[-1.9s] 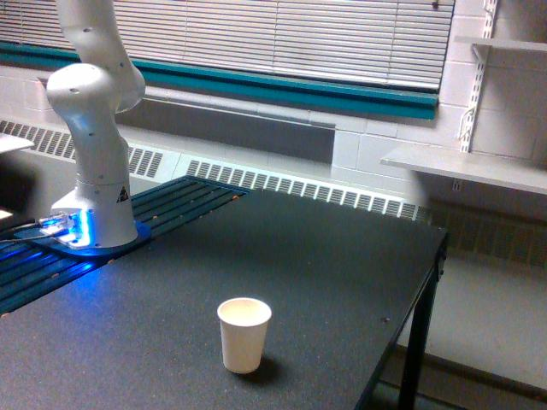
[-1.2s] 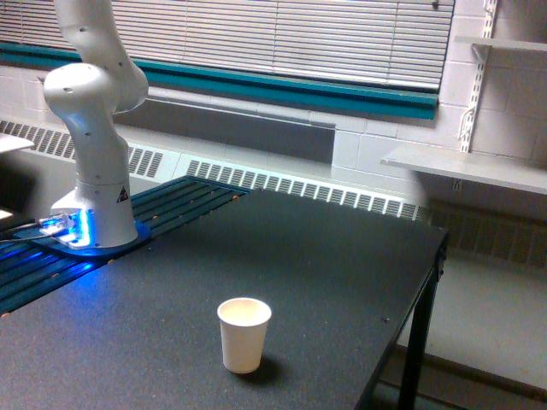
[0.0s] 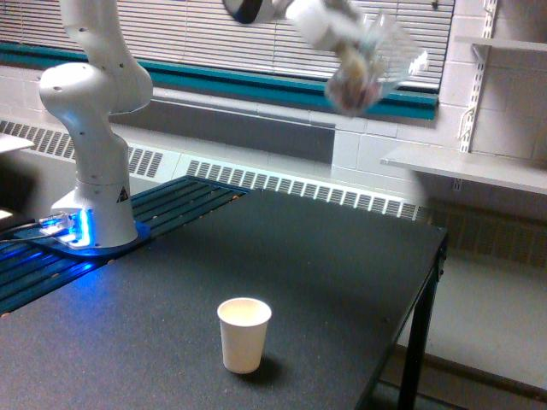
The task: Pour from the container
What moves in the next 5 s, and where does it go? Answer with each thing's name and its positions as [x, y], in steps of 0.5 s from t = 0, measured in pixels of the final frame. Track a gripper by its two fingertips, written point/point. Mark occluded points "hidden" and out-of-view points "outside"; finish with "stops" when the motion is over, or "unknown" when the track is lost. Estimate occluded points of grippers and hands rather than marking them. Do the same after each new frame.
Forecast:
clear plastic cup: [376, 65] [341, 129] [305, 193] [277, 238] [258, 253] [229, 261] [224, 265] [224, 265] [215, 264] [211, 266] [208, 265]
red and white candies: [353, 91] [316, 151] [280, 210] [251, 251] [233, 265] [204, 272] [202, 276] [203, 276] [192, 275] [188, 275] [185, 274]
gripper: [370, 71]/[372, 71] [341, 151]/[343, 151] [306, 201]/[308, 200] [269, 247]/[272, 246] [256, 260]/[258, 258] [226, 265]/[229, 264] [218, 270]/[220, 269] [223, 270]/[225, 269] [212, 269]/[215, 268] stops

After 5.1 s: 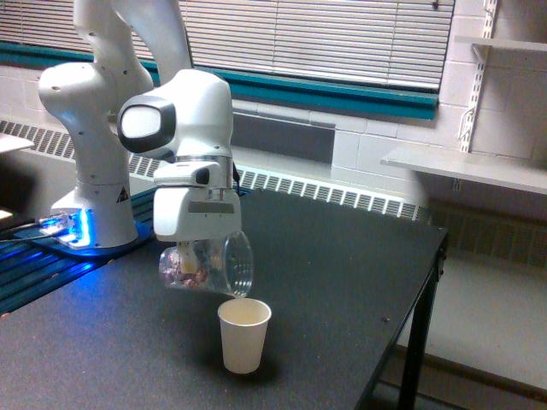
red and white candies: [185, 273] [181, 276] [189, 276] [184, 279] [187, 280] [198, 279] [190, 279] [186, 279] [186, 278] [189, 278] [192, 279]
gripper: [206, 268]/[208, 268] [200, 271]/[203, 271] [209, 272]/[212, 272] [207, 275]/[209, 275] [204, 275]/[207, 275] [218, 272]/[219, 272] [211, 273]/[212, 273] [203, 273]/[205, 273] [206, 272]/[208, 272] [201, 273]/[203, 273] [202, 273]/[203, 273]

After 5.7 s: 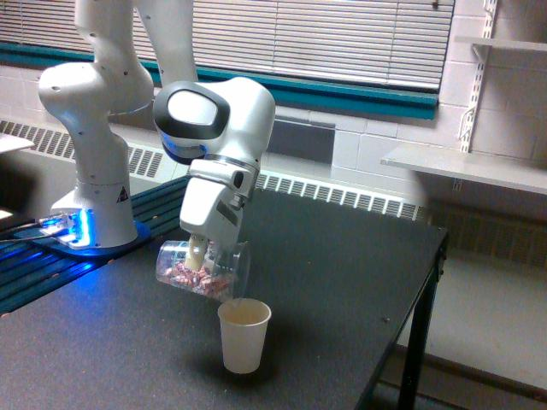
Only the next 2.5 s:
red and white candies: [197, 279] [195, 281] [198, 286] [210, 297] [227, 315] [245, 332]

